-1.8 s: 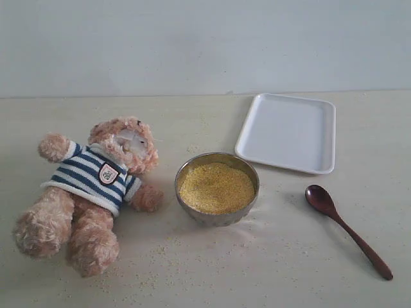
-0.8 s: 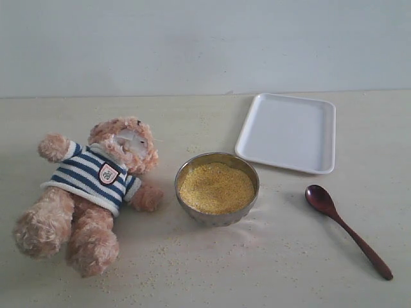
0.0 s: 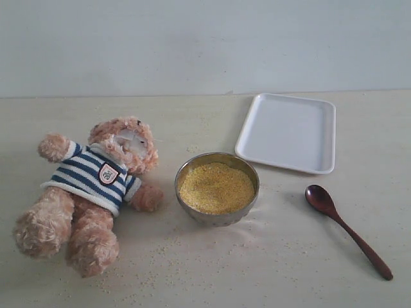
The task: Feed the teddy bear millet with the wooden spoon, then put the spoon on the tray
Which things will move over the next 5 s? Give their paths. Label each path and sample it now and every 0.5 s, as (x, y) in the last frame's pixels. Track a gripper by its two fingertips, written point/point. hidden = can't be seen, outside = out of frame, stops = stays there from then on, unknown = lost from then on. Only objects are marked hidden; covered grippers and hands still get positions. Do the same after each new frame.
teddy bear in striped sweater: (88, 191) (88, 191) (88, 191) (88, 191) (86, 185) (66, 153) (74, 213) (71, 211) stops
robot's left gripper: outside (52, 139)/(85, 137) (80, 167)/(113, 167) (103, 174)/(135, 173) (120, 188)/(133, 186) (94, 154)/(104, 152) (97, 223)/(104, 219) (93, 222)/(100, 217) stops

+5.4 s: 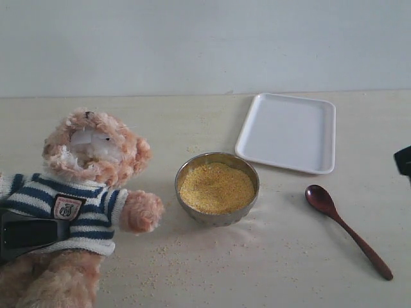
dark wooden spoon: (345, 227) (345, 227) (345, 227) (345, 227) (343, 226) (341, 224) (341, 224) (342, 224) (343, 224) (344, 224) (313, 196)
robot's right gripper: (401, 168)/(410, 164) (366, 232)/(410, 211) (367, 251)/(407, 224) (360, 268)/(397, 242) (365, 277)/(392, 261) (374, 266)/(376, 265) (373, 264)/(376, 262) (357, 259)/(387, 241) (348, 262)/(376, 245) (360, 253)/(370, 248) (356, 219)/(363, 208)

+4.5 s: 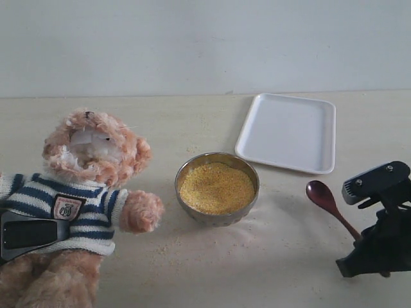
dark wooden spoon: (344, 224) (313, 196) (281, 167) hidden hidden hidden hidden (249, 182) (253, 172) (223, 161) (151, 157)
robot's right gripper: (360, 253)/(370, 248) (356, 219)/(363, 208) (330, 166)/(332, 152) (294, 164)/(292, 152) (290, 161)/(287, 150) (282, 176)/(279, 164) (269, 186)/(268, 173) (273, 205)/(276, 193) (268, 195)/(274, 183) (254, 182)/(260, 168) (184, 180)/(190, 163)

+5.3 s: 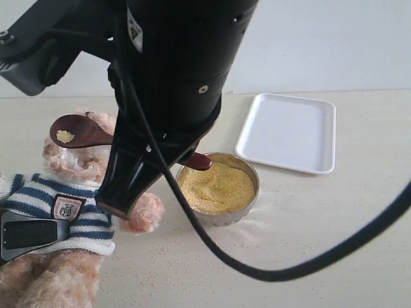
dark wooden spoon: (125, 142) (128, 147) (141, 153) (138, 147) (121, 137) (120, 133) (143, 124) (185, 112) (236, 124) (260, 152) (262, 157)
robot's right gripper: (159, 164)/(167, 149) (161, 167)/(170, 153) (170, 169)/(178, 155) (168, 158)/(172, 143) (157, 143)/(158, 127) (157, 146)/(156, 131) (160, 158)/(158, 143) (175, 125)/(179, 108) (274, 138)/(281, 125) (285, 165)/(286, 152) (282, 163)/(281, 151)

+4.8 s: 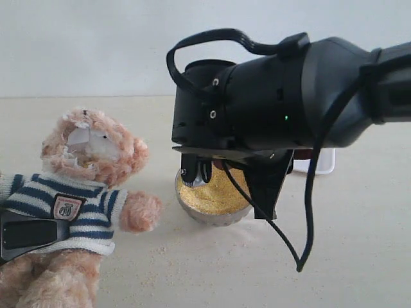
dark wooden spoon: (262, 157) hidden hidden (257, 191) (247, 193) (236, 196) (224, 199) (197, 187) (166, 171) (136, 156) hidden
robot's right gripper: (283, 164)/(283, 152) (281, 171)/(279, 159) (270, 184)/(269, 172) (277, 197)/(278, 185) (273, 194)/(278, 183) (264, 200)/(271, 190) (249, 218)/(258, 208) (233, 224)/(241, 212) (188, 183)/(196, 170) (164, 171)/(168, 157) (154, 157)/(156, 143)

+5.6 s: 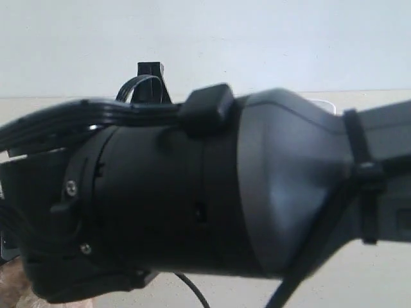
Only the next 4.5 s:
dark wooden spoon: hidden hidden (136, 148) (164, 134) (232, 141) (259, 154) (262, 164) (260, 172) (254, 182) (248, 192)
robot's right gripper: (172, 154)/(172, 140) (167, 156)/(167, 142) (176, 165)/(176, 151) (192, 153)/(198, 137) (268, 166)/(275, 153) (279, 178)/(282, 166) (289, 176)/(291, 164) (289, 172)/(288, 161) (279, 185)/(279, 173) (271, 202)/(270, 190)

